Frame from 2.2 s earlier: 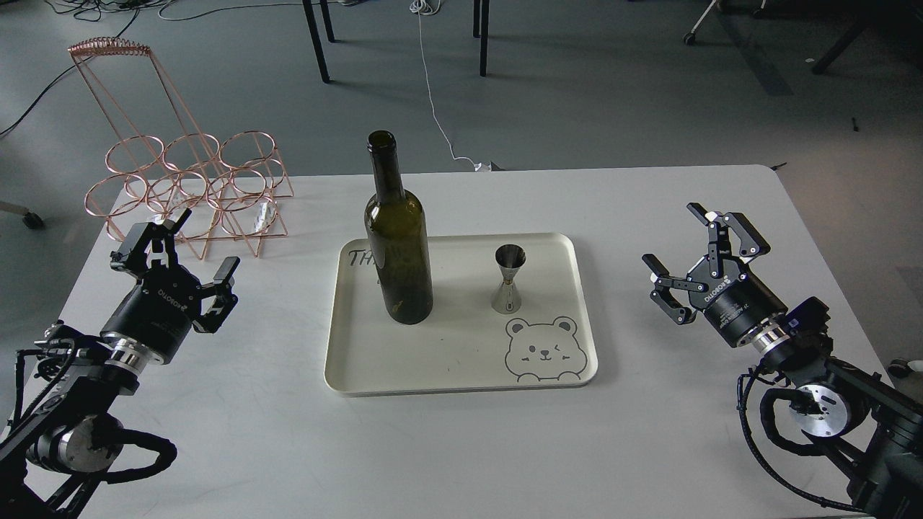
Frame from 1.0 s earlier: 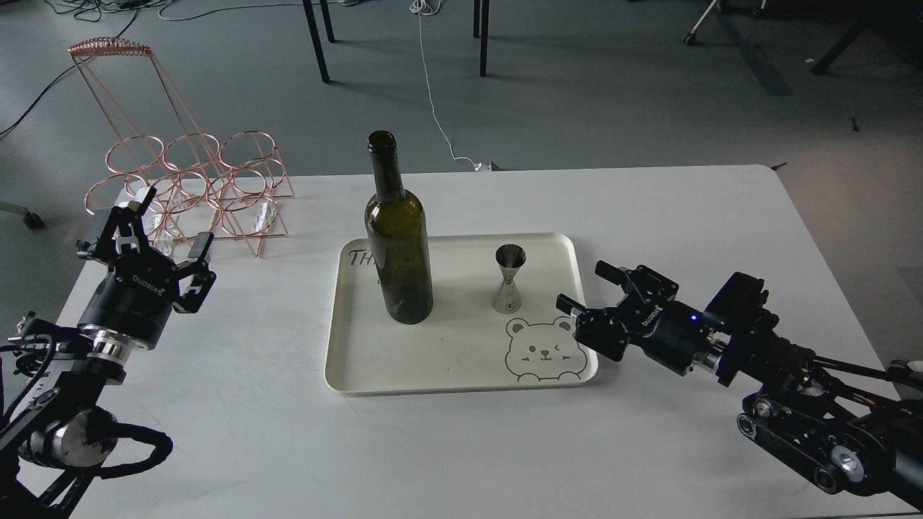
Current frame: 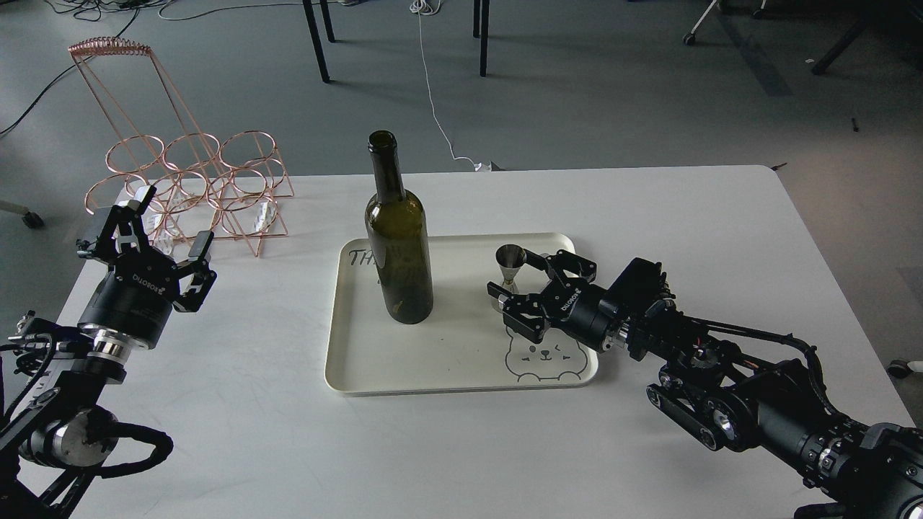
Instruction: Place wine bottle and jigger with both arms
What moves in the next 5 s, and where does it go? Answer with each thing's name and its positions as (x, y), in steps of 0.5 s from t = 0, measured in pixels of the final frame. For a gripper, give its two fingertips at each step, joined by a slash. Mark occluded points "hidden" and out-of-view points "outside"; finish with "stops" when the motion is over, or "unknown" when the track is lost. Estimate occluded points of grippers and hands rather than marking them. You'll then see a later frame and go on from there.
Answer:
steel jigger: (508, 278) (507, 274) (543, 250) (658, 191) (716, 264) (715, 267) (717, 269) stops
robot's left gripper: (145, 188)/(203, 229) (144, 188)/(202, 228) (142, 186)/(201, 226) (144, 185)/(202, 225) (154, 181)/(212, 221) (153, 180)/(211, 221) (154, 180)/(212, 221) (156, 181)/(214, 221) (156, 181)/(214, 221) (153, 179)/(211, 220) (130, 166)/(188, 210)
robot's right gripper: (490, 287)/(517, 261) (498, 276)/(506, 268) (507, 239)/(516, 231) (668, 191)/(679, 187) (710, 257)/(721, 254) (704, 258)/(716, 255) (707, 262)/(723, 259) (693, 274)/(738, 265) (726, 298)/(774, 285) (753, 208)/(780, 219) (723, 61)/(683, 118)

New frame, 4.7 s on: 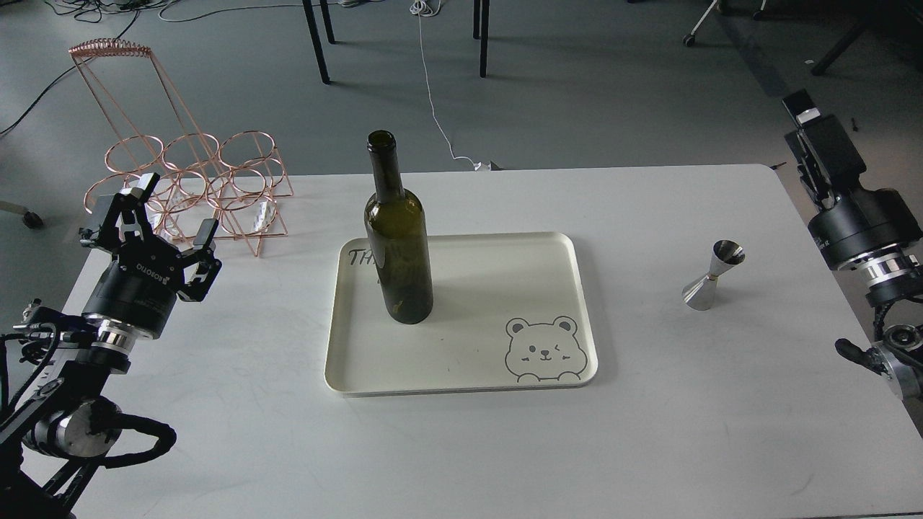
dark green wine bottle: (398, 239) (398, 239) (398, 239) (398, 239) (398, 239) (398, 239) (399, 240) (401, 242) (390, 184) (280, 70) (221, 85)
robot's left gripper: (149, 177)/(208, 217) (126, 153)/(184, 199) (243, 170)/(224, 179) (330, 176)/(286, 133) (395, 190)/(354, 145) (412, 172)/(374, 134) (428, 178)/(395, 144) (426, 168)/(408, 150) (423, 113)/(415, 105) outside outside
robot's right gripper: (791, 98)/(791, 133) (679, 102)/(636, 155) (647, 149)/(607, 198) (649, 159)/(610, 208) stops

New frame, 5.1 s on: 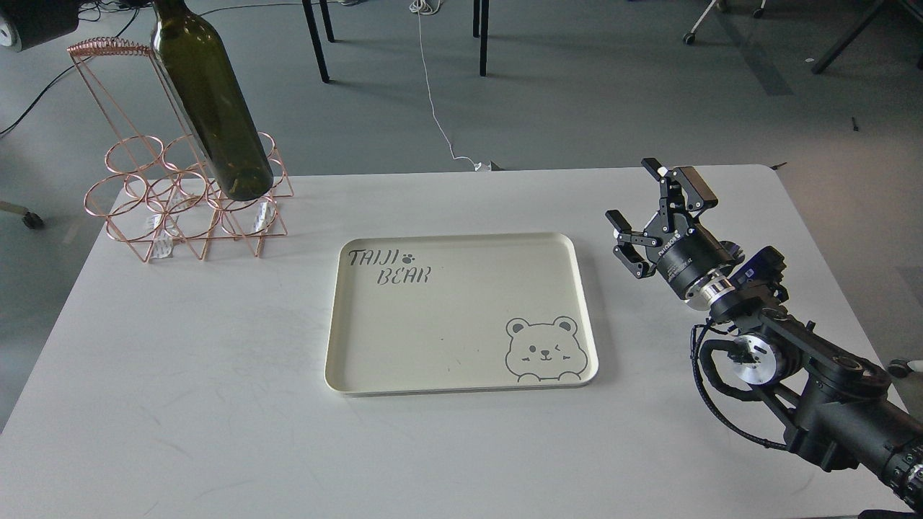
dark green wine bottle: (208, 89) (193, 94) (200, 101) (197, 106) (200, 112) (206, 125) (210, 136) (214, 145) (218, 154) (224, 166) (225, 169)
robot's left gripper: outside outside outside outside outside outside (191, 18)/(177, 15) (194, 31)/(179, 27) (194, 43)/(177, 39) (209, 56)/(184, 50) (203, 21)/(150, 16)

